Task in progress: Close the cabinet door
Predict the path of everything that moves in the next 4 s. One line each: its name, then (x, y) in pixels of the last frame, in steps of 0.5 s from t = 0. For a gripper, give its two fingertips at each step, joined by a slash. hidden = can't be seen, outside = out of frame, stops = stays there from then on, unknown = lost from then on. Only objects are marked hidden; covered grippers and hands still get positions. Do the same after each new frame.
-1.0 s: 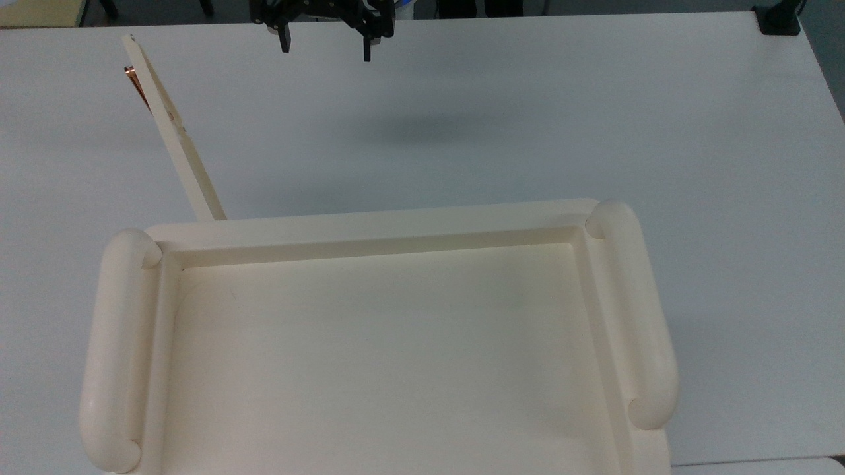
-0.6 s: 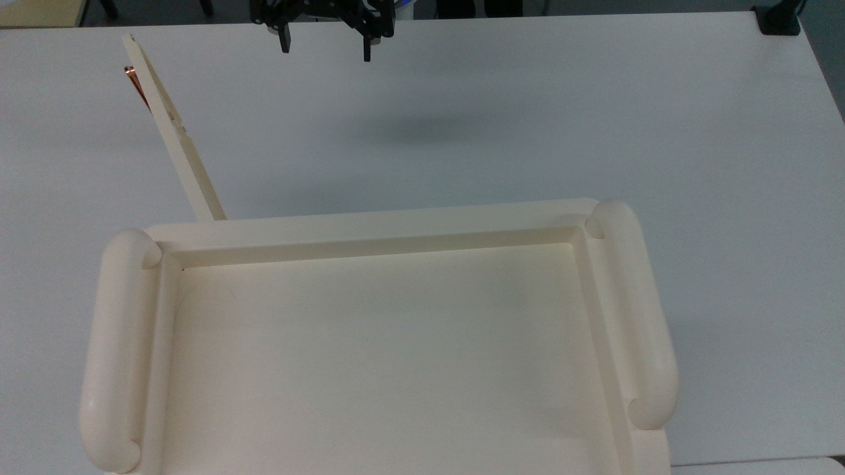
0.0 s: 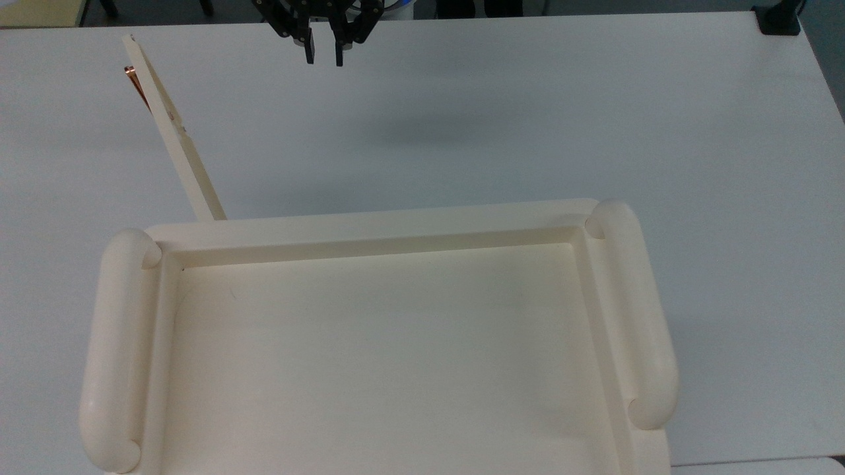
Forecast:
cream cabinet door: (184, 157) (184, 157) (184, 157) (184, 157) (186, 157) (244, 161) (340, 190) hidden hidden
gripper: (312, 57)/(340, 59) (304, 51)/(305, 51) (202, 37)/(202, 37) (94, 33)/(95, 33) (102, 101)/(103, 102) (185, 118)/(185, 118) (293, 139)/(294, 139) (327, 166)/(329, 166) (318, 171)/(319, 171)

